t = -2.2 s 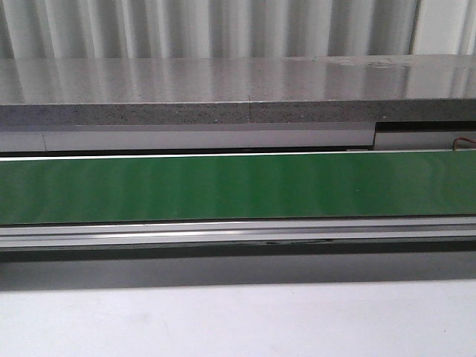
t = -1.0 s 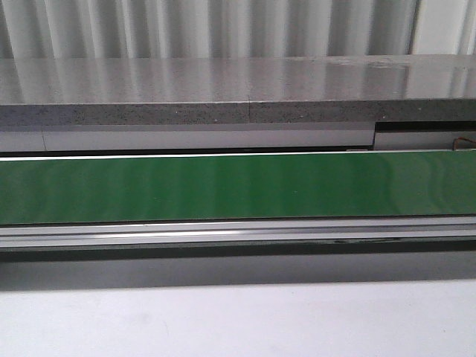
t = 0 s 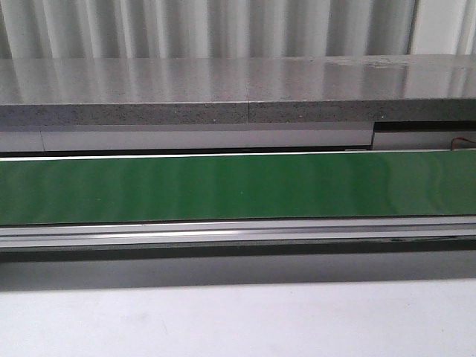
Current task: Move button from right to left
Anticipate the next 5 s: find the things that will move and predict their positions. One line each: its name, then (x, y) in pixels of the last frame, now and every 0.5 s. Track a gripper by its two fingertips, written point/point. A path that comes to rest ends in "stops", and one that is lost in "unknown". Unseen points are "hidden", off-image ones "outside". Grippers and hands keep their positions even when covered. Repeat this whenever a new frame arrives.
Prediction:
yellow push button with blue base: hidden hidden (470, 170) (453, 173) (428, 174) (401, 175) (374, 176) (348, 176) (323, 176) (297, 177) (271, 178)

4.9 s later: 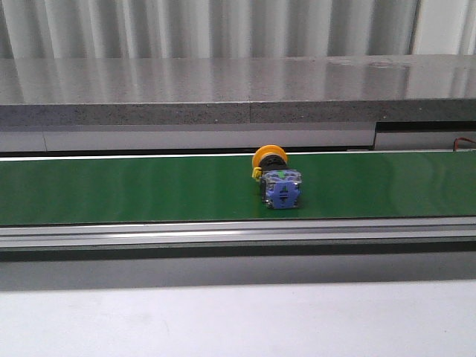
yellow push button with blue base: (277, 178) (248, 178) (220, 179) (193, 179) (173, 179) (111, 132) hidden hidden hidden hidden hidden
robot's left gripper: outside outside/(7, 85) (120, 142)/(185, 140) (161, 182)/(220, 188) (157, 206)/(202, 214) (132, 176)/(161, 183) outside outside stops

